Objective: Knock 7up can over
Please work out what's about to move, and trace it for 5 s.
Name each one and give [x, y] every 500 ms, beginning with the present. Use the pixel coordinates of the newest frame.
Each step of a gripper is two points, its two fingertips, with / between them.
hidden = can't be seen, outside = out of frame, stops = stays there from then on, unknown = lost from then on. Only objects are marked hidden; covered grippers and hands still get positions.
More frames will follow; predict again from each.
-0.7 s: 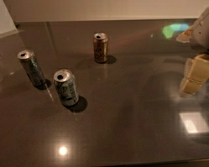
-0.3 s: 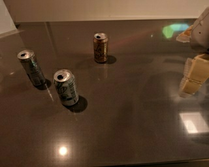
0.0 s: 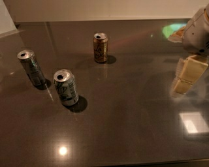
silver-green 7up can: [66, 87] [66, 87] [66, 87] [66, 87] [66, 87] [66, 87] [66, 87] [66, 87] [70, 82] [77, 76] [86, 73]
robot gripper: [169, 39]/[175, 96] [144, 43]/[149, 97] [122, 49]/[126, 98] [105, 55]/[106, 100] [90, 59]/[91, 104] [75, 62]/[77, 108] [65, 62]/[66, 110] [59, 71]/[59, 99] [60, 68]/[60, 90] [67, 62]/[67, 83] [75, 63]/[76, 81]

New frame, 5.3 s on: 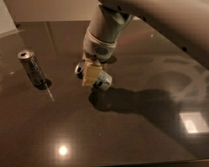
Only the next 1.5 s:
silver-green 7up can: [93, 75] [100, 77] [104, 78] [106, 79]
robot gripper: [83, 67]/[86, 85] [92, 70]/[95, 88] [96, 71]/[99, 89] [98, 73]/[102, 91]

